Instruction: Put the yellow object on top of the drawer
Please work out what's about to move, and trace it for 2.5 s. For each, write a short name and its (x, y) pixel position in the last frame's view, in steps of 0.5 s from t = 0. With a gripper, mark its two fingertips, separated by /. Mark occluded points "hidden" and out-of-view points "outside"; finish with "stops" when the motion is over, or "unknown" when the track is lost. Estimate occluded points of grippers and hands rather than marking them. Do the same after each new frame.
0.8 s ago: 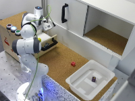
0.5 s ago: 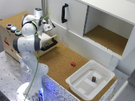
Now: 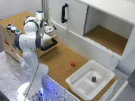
yellow object: hidden hidden (39, 33) (35, 25) hidden hidden
gripper: (43, 35)/(37, 38) (42, 37)/(38, 39) (41, 32)/(39, 33) (36, 21)/(34, 23) (34, 21)/(32, 23) (35, 20)/(31, 22)

